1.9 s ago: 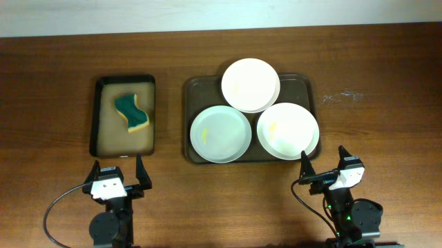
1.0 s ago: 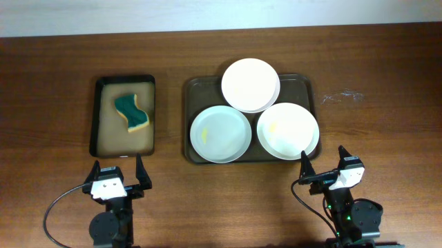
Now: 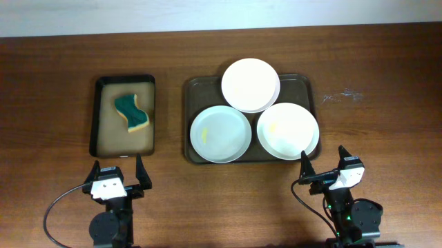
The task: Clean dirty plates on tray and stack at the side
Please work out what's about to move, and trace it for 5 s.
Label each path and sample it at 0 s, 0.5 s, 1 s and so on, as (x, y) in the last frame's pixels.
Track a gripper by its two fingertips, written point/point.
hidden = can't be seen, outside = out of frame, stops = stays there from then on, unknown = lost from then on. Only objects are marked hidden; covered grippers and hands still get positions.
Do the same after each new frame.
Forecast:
robot's left gripper: (99, 161)/(137, 155) (99, 161)/(137, 155) (99, 161)/(137, 155) (99, 161)/(137, 155) (99, 161)/(137, 155) (114, 140)/(159, 155) (112, 82)/(146, 80) (112, 120)/(140, 105) (131, 123)/(139, 119) (111, 116)/(130, 106) (119, 132)/(145, 118)

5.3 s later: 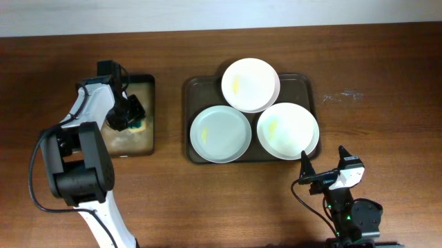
green and yellow sponge: (131, 120) (122, 102) (112, 84) (125, 95) (123, 88) (115, 76) (135, 81) (220, 120) (229, 131) stops
robot's left gripper: (131, 126)/(142, 119) (125, 119)/(130, 116) (108, 76)/(108, 75) (111, 64)/(111, 64) (114, 71)/(114, 71) (105, 70)/(105, 70) (108, 66)/(108, 66) (231, 124)/(231, 124) (204, 114)/(223, 110) (149, 136)/(184, 123) (151, 137)/(185, 124)
robot's right gripper: (304, 152)/(339, 147) (304, 152)/(339, 147) (304, 152)/(339, 147) (304, 152)/(339, 147) (304, 152)/(339, 147) (304, 152)/(339, 147) (304, 152)/(339, 147) (304, 152)/(339, 147) (304, 152)/(339, 147) (308, 180)/(340, 145) (264, 105)/(285, 105)

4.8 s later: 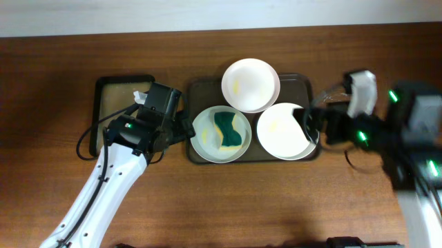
green and yellow sponge: (228, 130) (228, 130) (228, 130) (228, 130) (225, 132) (213, 135) (197, 128) hidden hidden hidden (136, 135)
pale blue plate: (220, 134) (220, 134) (220, 134) (219, 134) (218, 134) (215, 134) (213, 133) (215, 130) (217, 125) (219, 120) (220, 119)
robot's left gripper: (150, 137)/(185, 124) (151, 138)/(186, 125) (154, 139)/(188, 127) (179, 127)/(197, 121) (216, 130)/(231, 125) (205, 136)/(205, 136) (192, 121)/(192, 121) (199, 134)/(199, 134) (149, 118)/(149, 118) (120, 129)/(120, 129) (125, 130)/(125, 130)
robot's right gripper: (293, 111)/(324, 105) (239, 113)/(253, 112) (243, 125)/(254, 124) (246, 131)/(248, 131) (246, 130)/(248, 130) (245, 130)/(246, 130) (243, 131)/(243, 131) (244, 130)/(244, 130) (239, 118)/(239, 118) (226, 92)/(242, 85) (241, 110)/(261, 105)

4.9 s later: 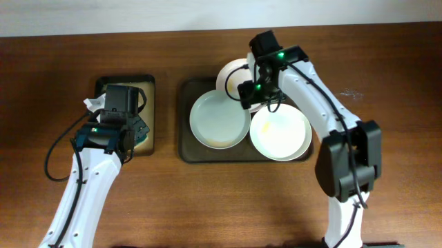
green and yellow sponge: (136, 135) (136, 135) (136, 135) (136, 135) (136, 135) (136, 135) (136, 135) (136, 135) (139, 136) (142, 132) (177, 117)
pale blue plate: (220, 119) (220, 119) (215, 119) (229, 91) (272, 84) (334, 98) (347, 101) stops
pale pink plate: (244, 85) (244, 85) (244, 85) (244, 85) (244, 85) (244, 85) (244, 85) (236, 88) (218, 92) (208, 114) (217, 125)
robot's left gripper: (125, 130)/(125, 130) (126, 130)/(126, 130) (126, 130)/(126, 130) (126, 130)/(126, 130) (126, 132)/(126, 132) (126, 134)/(126, 134) (126, 133)/(126, 133) (126, 133)/(126, 133) (128, 133)/(128, 133) (132, 128)/(132, 128) (173, 116)/(173, 116)
robot's right gripper: (242, 105)/(265, 100) (243, 115)/(253, 113) (241, 105)/(241, 105) (242, 78)/(242, 78) (269, 90)/(269, 90) (378, 107)/(379, 107) (288, 85)/(313, 92) (261, 88)/(273, 88) (232, 98)/(248, 97) (235, 113)/(235, 113) (245, 122)/(245, 122)

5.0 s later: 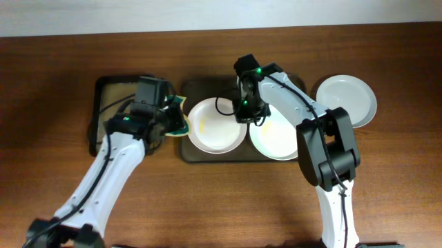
green and yellow sponge: (177, 117) (211, 120) (191, 119) (207, 120) (177, 123) (133, 126) (124, 127) stops
pale pink plate: (217, 125) (219, 125) (216, 125) (217, 125) (222, 107) (228, 86) (230, 86) (328, 95) (349, 99) stops
robot's left gripper: (173, 116)/(173, 116) (217, 113)/(217, 113) (186, 121)/(186, 121) (211, 116)/(211, 116) (153, 100)/(153, 100) (115, 120)/(115, 120) stops
robot's right gripper: (245, 122)/(245, 122) (247, 120)/(247, 120) (243, 120)/(243, 120) (245, 120)/(246, 120) (245, 119)/(245, 119) (245, 69)/(245, 69) (242, 63)/(242, 63) (386, 106)/(386, 106) (305, 105)/(334, 114) (297, 127)/(311, 126) (307, 129)/(317, 129)

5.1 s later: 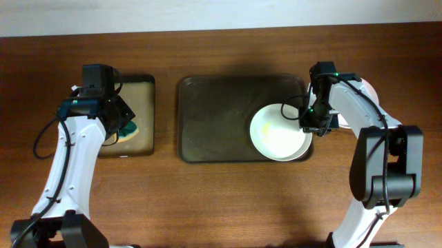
green and yellow sponge: (124, 127) (124, 127) (152, 121) (197, 124) (224, 131) (220, 131) (209, 119) (182, 118) (154, 116) (132, 114) (131, 112)
cream white plate: (280, 132) (274, 132) (259, 132) (231, 133) (230, 133) (228, 133) (224, 133) (224, 133) (224, 133) (225, 133) (229, 133)
robot's left gripper: (116, 122)/(116, 122) (116, 122)/(116, 122) (138, 118)/(138, 118) (198, 119)/(198, 119) (229, 125)/(229, 125) (202, 132)/(202, 132) (223, 116)/(223, 116) (198, 126)/(198, 126) (141, 101)/(141, 101) (117, 110)/(134, 101) (104, 104)/(135, 85)
robot's right gripper: (306, 132)/(314, 132) (298, 130)/(304, 130) (280, 138)/(291, 140) (256, 140)/(260, 141) (257, 139)/(258, 139) (256, 138)/(256, 138) (254, 140)/(254, 140) (253, 139)/(253, 139) (253, 140)/(254, 140) (254, 140)/(254, 140) (275, 118)/(275, 118)

